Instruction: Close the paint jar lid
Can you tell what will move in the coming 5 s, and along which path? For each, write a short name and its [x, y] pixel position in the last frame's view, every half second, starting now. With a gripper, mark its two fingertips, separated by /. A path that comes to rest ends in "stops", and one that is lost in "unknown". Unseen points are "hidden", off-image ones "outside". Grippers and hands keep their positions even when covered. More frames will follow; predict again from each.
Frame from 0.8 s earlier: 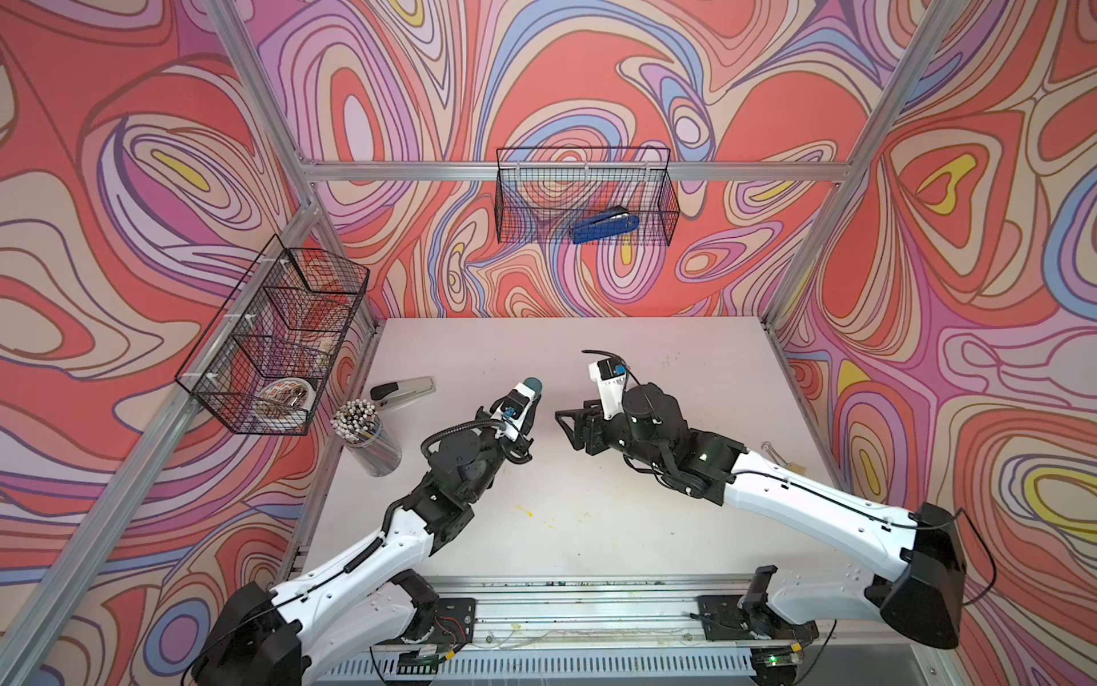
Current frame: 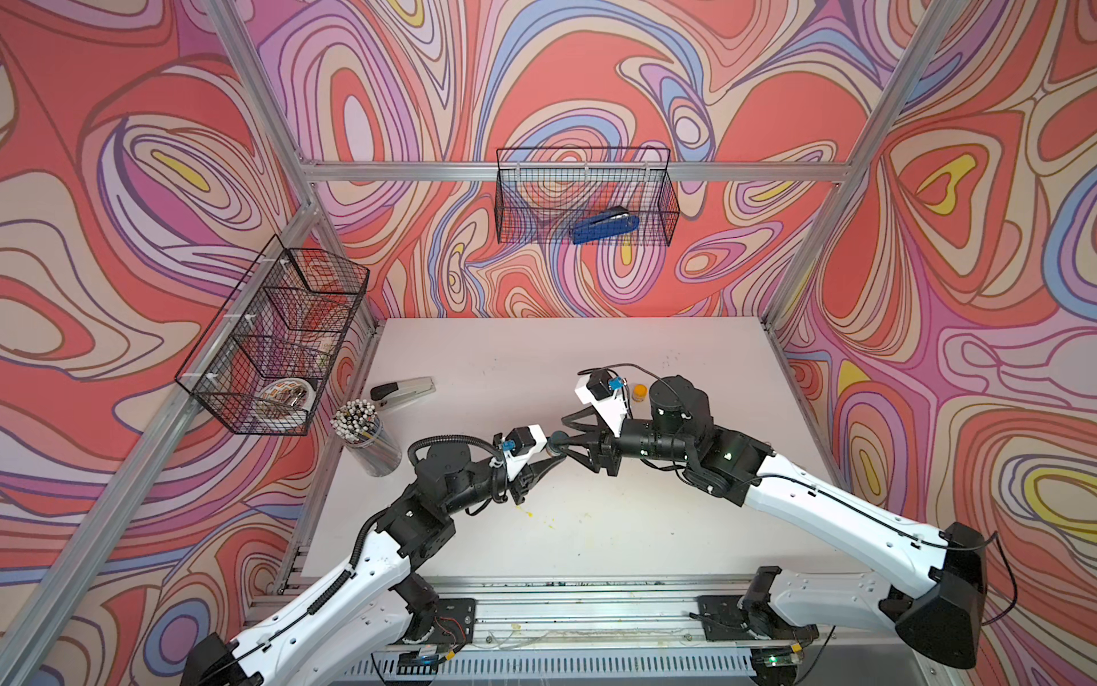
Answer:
teal paint jar: [557, 442] [557, 442] [557, 442] [555, 428] [551, 412] [547, 400] [547, 391] [543, 397] [545, 415] [555, 427] [554, 425]
robot's left gripper: [556, 440]/[564, 454] [556, 440]/[564, 455] [556, 440]/[564, 455] [550, 424]/[560, 437] [546, 407]/[557, 418] [542, 396]/[554, 405] [539, 388]/[552, 396] [526, 381]/[540, 389] [547, 423]/[556, 435] stops
robot's right gripper: [553, 443]/[563, 422] [552, 448]/[561, 426] [553, 446]/[559, 431] [546, 429]/[553, 417] [543, 406]/[554, 400] [541, 394]/[553, 391] [540, 384]/[553, 383] [561, 402]/[586, 398] [552, 427]/[571, 409] [550, 425]/[562, 412] [545, 431]/[554, 421]

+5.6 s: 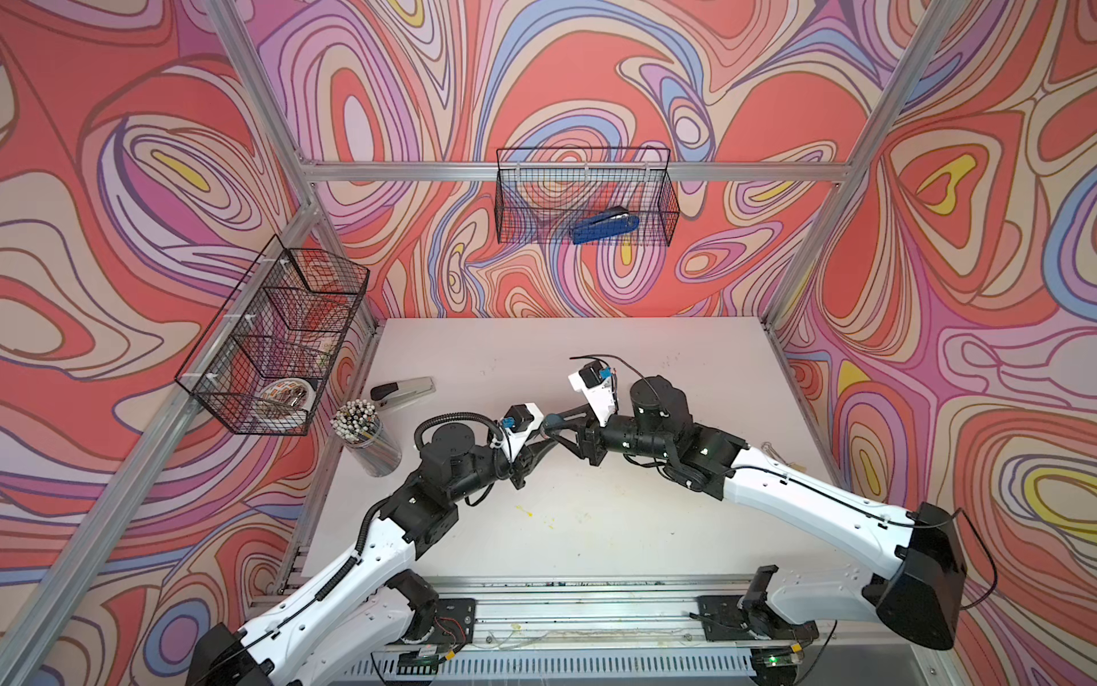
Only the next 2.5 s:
teal paint jar: [554, 424] [569, 417] [614, 420] hidden hidden [631, 432]
robot's left gripper: [548, 424]/[558, 437] [532, 412]/[564, 451] [497, 418]/[537, 447] [496, 423]/[537, 449] [497, 423]/[538, 449] [440, 412]/[484, 419]
robot's right gripper: [546, 429]/[555, 420] [561, 419]/[572, 411] [625, 442]/[639, 440] [627, 433]/[641, 433] [618, 429]/[644, 430] [667, 371]/[708, 380]

